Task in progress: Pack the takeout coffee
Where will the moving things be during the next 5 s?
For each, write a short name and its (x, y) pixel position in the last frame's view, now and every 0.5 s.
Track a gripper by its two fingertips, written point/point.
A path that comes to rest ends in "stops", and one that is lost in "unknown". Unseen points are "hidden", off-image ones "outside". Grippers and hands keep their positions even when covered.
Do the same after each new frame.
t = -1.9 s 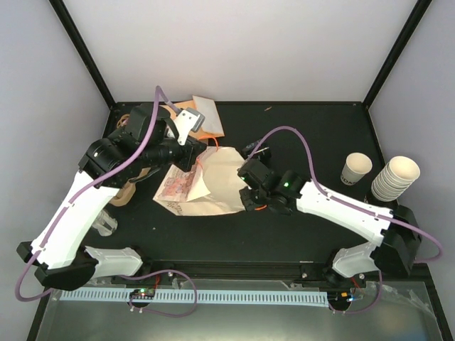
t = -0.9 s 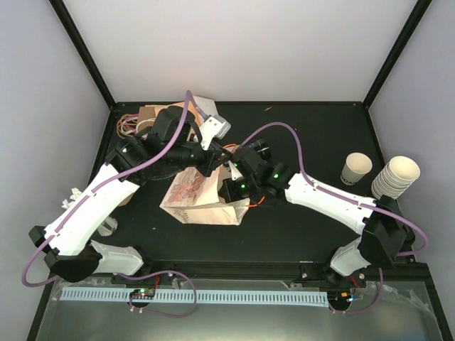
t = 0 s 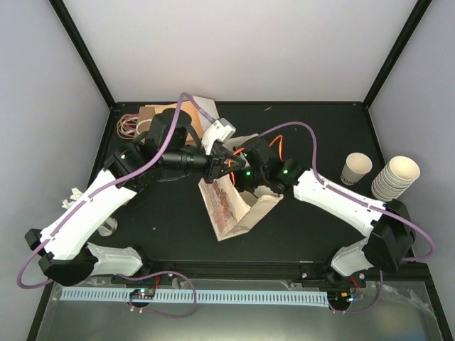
printed paper bag with orange handles: (239, 188) (232, 199) (253, 184) (257, 189) (238, 202) (267, 187) (276, 185) (274, 187) (270, 191) (267, 193) (267, 194)
left gripper: (245, 162)/(245, 165) (242, 158)/(242, 161) (241, 151)/(240, 153) (242, 152)/(241, 155) (248, 159)/(247, 162) (238, 160)/(238, 163) (223, 166)/(220, 170) (228, 174)/(228, 180) (240, 179)/(240, 184) (247, 182)/(247, 185) (243, 178)/(242, 181)
right gripper: (237, 187)/(242, 192) (243, 192)/(249, 197) (250, 192)/(256, 197) (251, 188)/(256, 195) (247, 188)/(251, 194) (262, 192)/(269, 195) (265, 193)/(272, 196) (259, 192)/(265, 198) (257, 195)/(263, 201) (257, 198)/(263, 203) (256, 189)/(261, 195)

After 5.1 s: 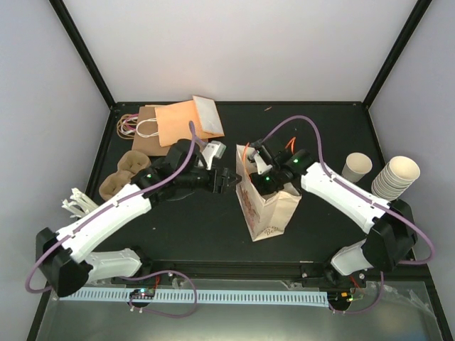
printed paper bag with orange handles: (267, 195) (263, 192) (253, 187) (264, 194) (256, 193) (254, 191) (255, 189) (255, 189) (255, 188) (247, 177) (229, 166)
left gripper: (242, 178)/(241, 180) (235, 169)/(234, 173) (245, 170)/(245, 173) (236, 167)/(235, 170) (227, 171)/(226, 174) (229, 173)/(229, 176) (240, 173)/(240, 177) (249, 168)/(249, 172) (251, 161)/(251, 164) (238, 145)/(238, 148) (208, 134)/(208, 137)
right gripper: (255, 187)/(261, 193) (258, 166)/(262, 170) (268, 151)/(271, 154) (260, 159)/(263, 163) (255, 172)/(260, 174) (260, 167)/(265, 168) (267, 158)/(271, 161) (267, 153)/(270, 156) (266, 150)/(269, 154) (262, 147)/(265, 150) (246, 142)/(249, 146)

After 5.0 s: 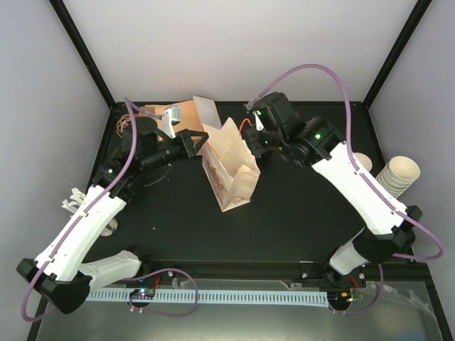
printed paper bag with orange handles: (230, 166) (220, 166) (221, 165) (216, 163) stops
left gripper: (208, 134)/(208, 137) (196, 129)/(196, 131) (197, 125)/(197, 128) (203, 117)/(203, 120) (198, 114)/(198, 117) (180, 143)/(180, 147) (180, 160)/(178, 164) (181, 161)/(180, 165) stops
right gripper: (247, 143)/(250, 146) (234, 135)/(237, 139) (239, 131)/(241, 134) (240, 126)/(245, 137) (247, 116)/(254, 133) (275, 125)/(276, 134) (280, 134)/(282, 141) (275, 139)/(277, 145) (268, 141)/(271, 148) (261, 140)/(264, 151) (259, 141)/(263, 153)

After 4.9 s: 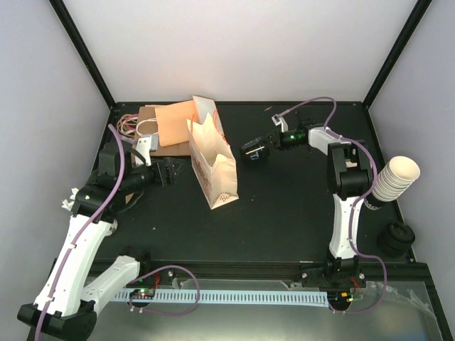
black coffee cup: (255, 150) (257, 154) (259, 158) (261, 158) (263, 157) (269, 160) (293, 178) (307, 192) (304, 197) stops
right gripper: (259, 140)/(263, 152) (263, 145)/(265, 156) (266, 150)/(268, 160) (267, 151)/(268, 162) (266, 150)/(268, 163) (268, 154)/(272, 167) (286, 179)/(298, 186) (296, 197)/(315, 201) stops

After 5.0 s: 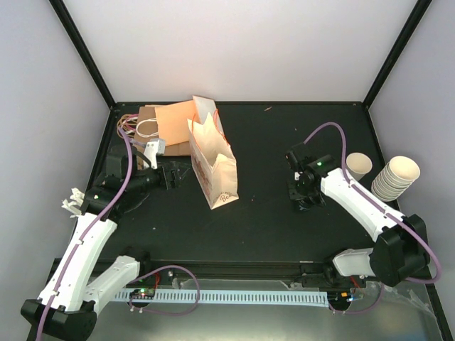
right gripper: (293, 198)/(314, 202) (293, 193)/(312, 197) (292, 190)/(311, 192) (290, 182)/(308, 183) (273, 192)/(287, 189) (238, 228)/(250, 235) (227, 239)/(239, 244) (221, 245)/(233, 250) (221, 246)/(234, 251) (221, 248)/(233, 253) (228, 245)/(240, 250)

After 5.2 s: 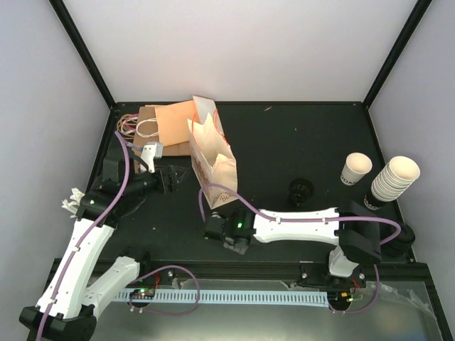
left gripper: (188, 168)/(188, 171) (188, 168)/(188, 171) (188, 168)/(188, 171) (188, 168)/(188, 171) (188, 168)/(188, 171) (189, 168)/(188, 172) (189, 168)/(189, 172) (190, 169)/(189, 172) (192, 170)/(191, 174) (195, 172)/(194, 175) (195, 174)/(195, 177)
right gripper: (230, 244)/(242, 249) (238, 231)/(250, 237) (244, 219)/(256, 223) (256, 200)/(268, 201) (259, 192)/(273, 193) (273, 196)/(287, 201) (294, 202)/(305, 212) (324, 206)/(334, 214) (346, 207)/(357, 211) (358, 207)/(371, 210) (380, 211)/(392, 217)

